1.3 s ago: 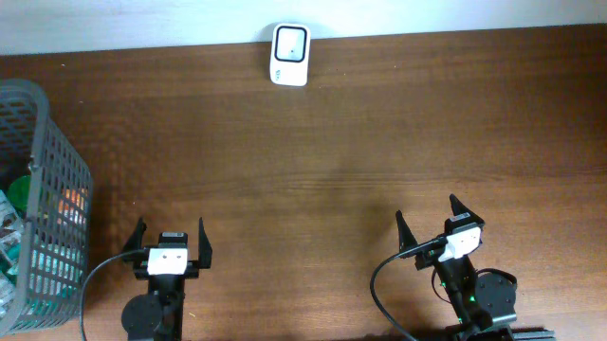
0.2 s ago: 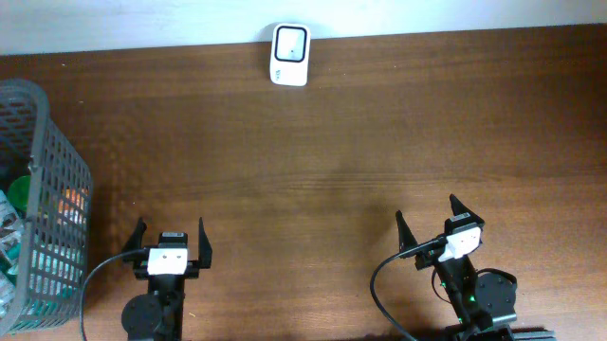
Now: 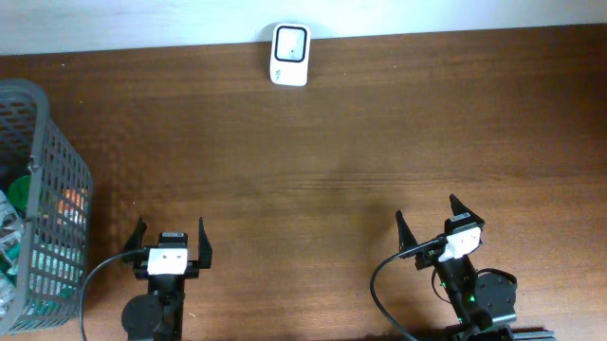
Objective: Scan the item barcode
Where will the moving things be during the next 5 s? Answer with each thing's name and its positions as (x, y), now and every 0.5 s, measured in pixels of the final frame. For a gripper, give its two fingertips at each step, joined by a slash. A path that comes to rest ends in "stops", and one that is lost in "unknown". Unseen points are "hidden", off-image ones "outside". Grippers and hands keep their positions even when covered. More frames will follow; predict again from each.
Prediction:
small mint-green packet: (52, 265) hidden hidden hidden (52, 265) (53, 267) (54, 268) (54, 267) (51, 263) (149, 137) (262, 125)
robot's left gripper: (145, 220)/(198, 221) (145, 220)/(198, 221) (147, 217)/(202, 220) (115, 145)/(178, 147) outside (19, 292)/(41, 247) (36, 284)/(51, 253) (30, 283)/(49, 249) (29, 267)/(35, 256) (20, 111)/(30, 103) (296, 135)/(305, 134)

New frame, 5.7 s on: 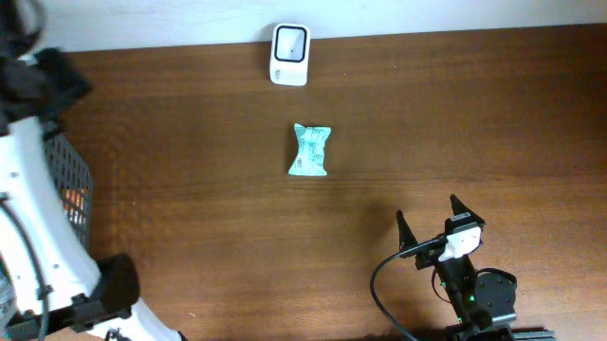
large green 3M package: (13, 254) (13, 254) (13, 254) (13, 255) (9, 250) (53, 228) (182, 196) (282, 173) (271, 183) stops
robot's left gripper: (42, 117)/(82, 88) outside outside/(2, 255) outside/(8, 259) (6, 277)/(6, 277) outside (184, 119)/(184, 119) (268, 189)/(269, 189) (164, 115)/(202, 104) outside (10, 204)/(39, 174)

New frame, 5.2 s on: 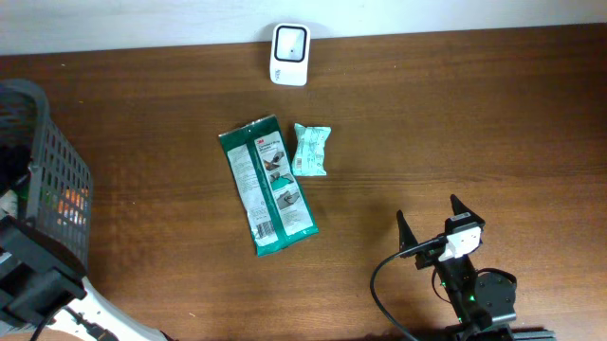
jar with green lid: (27, 190) hidden hidden (262, 105) (336, 196) (334, 189) stops
small orange tissue pack: (72, 206) (72, 206) (72, 206) (72, 206) (72, 206) (72, 206) (72, 206) (72, 206) (69, 206) (126, 109) (226, 186)
robot's left gripper: (8, 210)/(41, 175) (30, 205)/(54, 185) outside (263, 103)/(293, 107) (329, 197)/(355, 207) (228, 110)/(281, 110) outside (41, 220)/(57, 204) (67, 213)/(67, 213) (119, 127)/(119, 127) (221, 188)/(222, 188)

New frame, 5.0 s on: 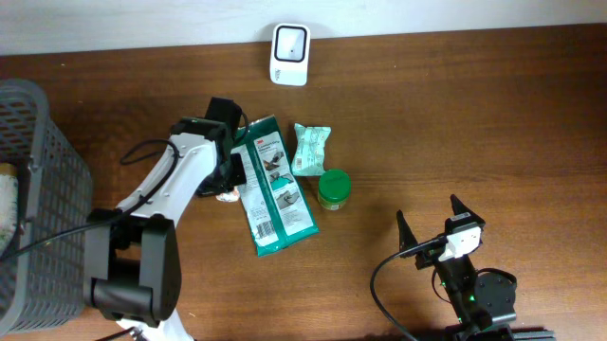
small mint-green packet: (310, 151) (310, 151) (310, 151) (310, 151) (310, 151) (310, 151) (312, 150) (318, 150) (325, 149) stops
large green 3M package: (268, 186) (268, 186) (268, 186) (268, 186) (268, 186) (268, 186) (270, 186) (275, 187) (281, 189) stops
small orange tissue pack: (226, 186) (219, 189) (219, 189) (219, 189) (219, 189) (219, 189) (223, 189) (243, 187) (263, 185) (271, 184) (271, 184)
white tube with gold cap: (4, 208) (4, 208) (4, 208) (4, 208) (74, 194) (144, 180) (202, 169) (213, 174) (223, 178) stops
robot's left gripper: (221, 188)/(222, 188) (80, 135)/(125, 110) outside outside/(12, 228) outside (42, 115)/(42, 115) (196, 185)/(196, 185) (242, 193)/(242, 193) (221, 171)/(266, 169) (127, 127)/(175, 123) (127, 126)/(175, 123)
robot's right gripper: (394, 215)/(443, 202) (394, 215)/(443, 202) (394, 215)/(443, 202) (394, 215)/(443, 202) (394, 215)/(443, 202) (394, 215)/(443, 202) (394, 215)/(443, 202) (394, 215)/(443, 202) (394, 215)/(443, 202) (379, 216)/(423, 196) (242, 150)/(279, 137)

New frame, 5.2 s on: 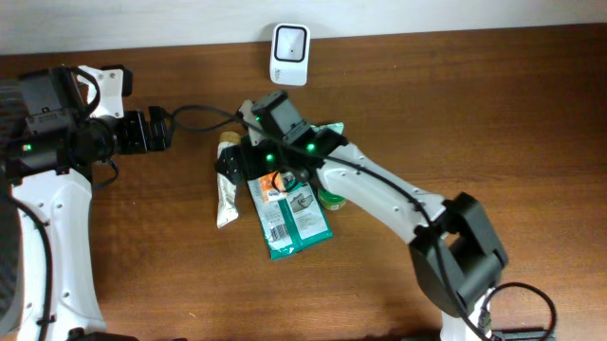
white tube with gold cap: (228, 180) (230, 180) (239, 178) (256, 158) (297, 97) (301, 83) (306, 68) (318, 54) (387, 96) (481, 177) (492, 184)
robot's right gripper: (215, 162)/(248, 152) (215, 177)/(247, 173) (235, 182)/(240, 182) (248, 159)/(248, 159) (294, 114)/(294, 114) (321, 44)/(322, 43) (323, 62)/(323, 61) (328, 58)/(328, 58) (389, 155)/(389, 155) (467, 188)/(471, 190) (363, 142)/(406, 131)

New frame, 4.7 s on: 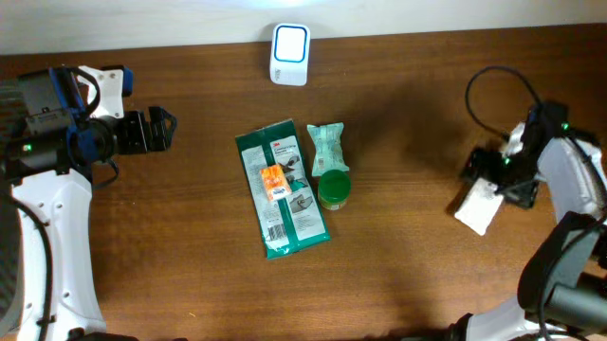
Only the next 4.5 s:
jar with green lid: (334, 189) (334, 189) (341, 185) (377, 153) (379, 160) (379, 160) (379, 160) (357, 146) (329, 128) (302, 111)
robot's right gripper: (460, 184)/(499, 206) (316, 170)/(351, 152) (321, 190)/(342, 189) (365, 146)/(392, 158) (363, 165)/(396, 144) (366, 156)/(393, 157) (362, 163)/(394, 156) (362, 155)/(392, 150) (368, 163)/(387, 161) (305, 100)/(307, 111)

